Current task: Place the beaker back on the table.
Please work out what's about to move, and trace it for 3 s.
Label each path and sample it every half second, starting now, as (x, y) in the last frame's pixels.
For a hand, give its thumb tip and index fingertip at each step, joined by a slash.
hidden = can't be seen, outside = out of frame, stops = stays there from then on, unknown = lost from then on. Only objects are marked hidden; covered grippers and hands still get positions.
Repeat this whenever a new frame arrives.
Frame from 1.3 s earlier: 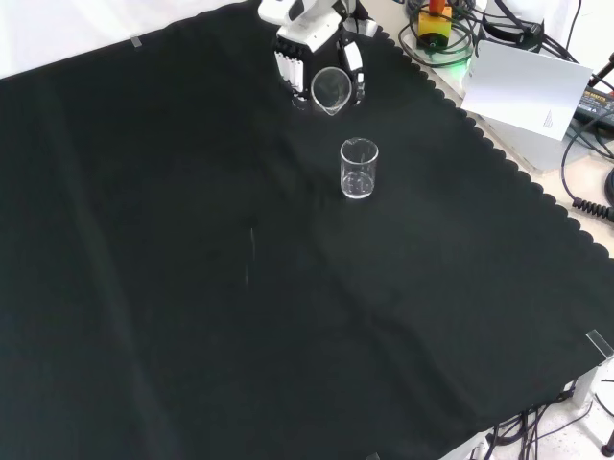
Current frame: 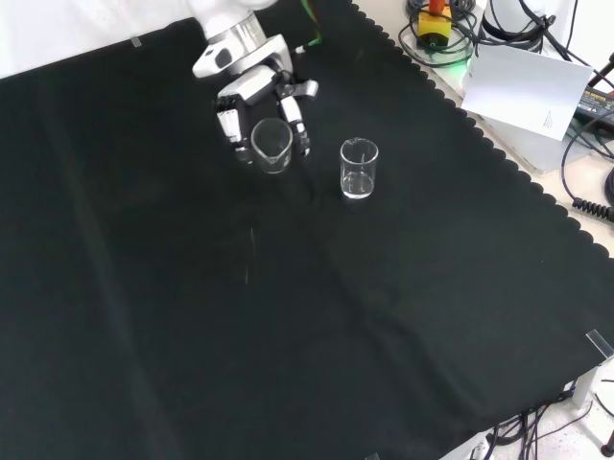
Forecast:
clear glass beaker: (272, 147) (248, 161) (243, 170) (235, 172) stops
white and black robot hand: (304, 153)/(248, 161) (278, 170)/(224, 174) (272, 177)/(218, 181) (262, 178)/(209, 184) (257, 168)/(202, 173) (260, 141)/(198, 142) (263, 114)/(193, 110)

